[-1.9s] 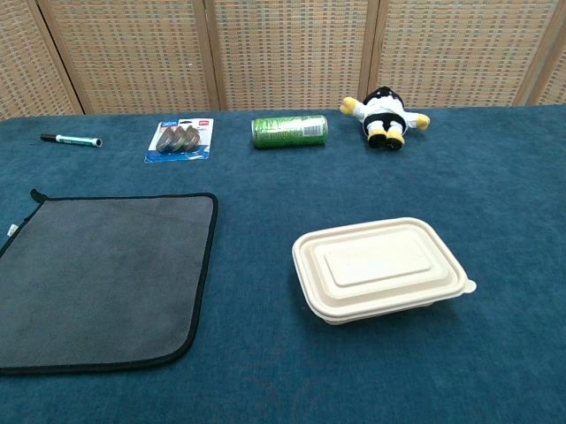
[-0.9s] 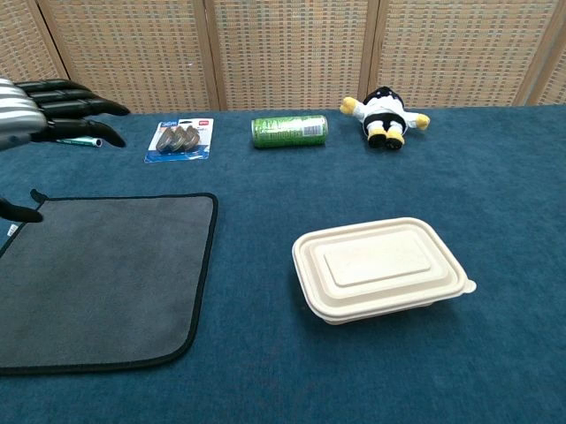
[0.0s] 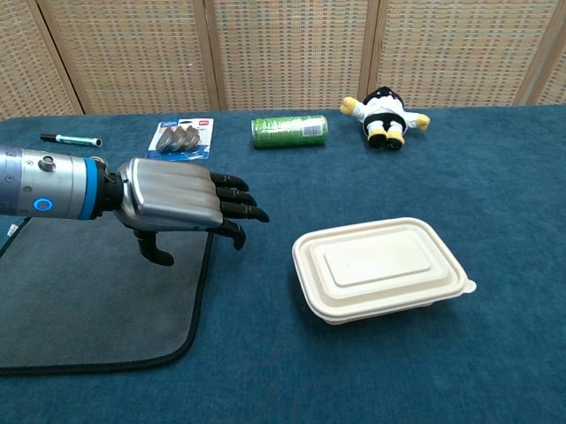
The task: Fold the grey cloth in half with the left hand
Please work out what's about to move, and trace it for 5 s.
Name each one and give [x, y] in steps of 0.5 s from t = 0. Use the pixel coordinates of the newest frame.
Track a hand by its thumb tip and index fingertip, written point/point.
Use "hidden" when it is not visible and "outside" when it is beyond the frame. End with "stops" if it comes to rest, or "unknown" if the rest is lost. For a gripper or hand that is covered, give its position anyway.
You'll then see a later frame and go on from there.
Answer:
grey and green cloth: [97, 282] [97, 282] [97, 282] [97, 282] [96, 282] [95, 282] [95, 282] [87, 280] [72, 278] [56, 278] [47, 278]
silver and black robot hand: [172, 261]/[238, 247] [176, 267]/[239, 254] [168, 265]/[224, 253] [164, 267]/[203, 255] [175, 263]/[201, 256] [186, 258]/[198, 254] [190, 257]/[198, 254] [164, 244]/[173, 242] [106, 241]/[115, 238] [56, 250]/[64, 246] [19, 256]/[29, 254]

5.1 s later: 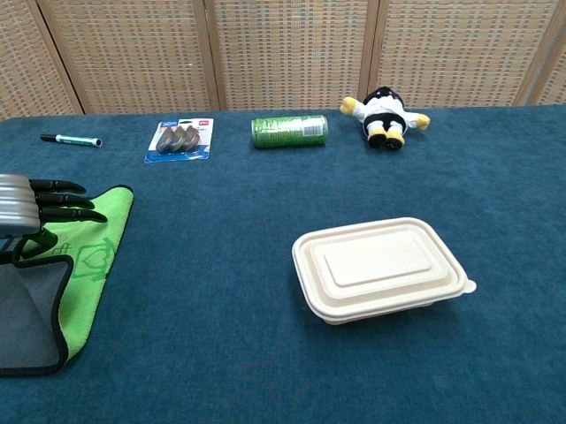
silver and black robot hand: [12, 257]/[23, 255] [0, 249]/[0, 247] [0, 251]/[0, 249] [0, 256]/[23, 247] [0, 257]/[55, 228] [8, 279]/[83, 247] [18, 294]/[87, 273] [8, 293]/[64, 277] [7, 296]/[61, 281] [7, 298]/[36, 288] [1, 298]/[6, 295]

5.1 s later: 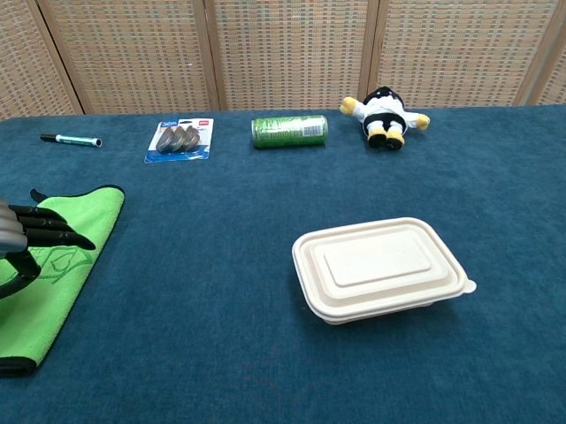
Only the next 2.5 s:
silver and black robot hand: [0, 298]/[0, 296] [0, 306]/[0, 306] [0, 323]/[0, 319] [0, 331]/[0, 325] outside outside

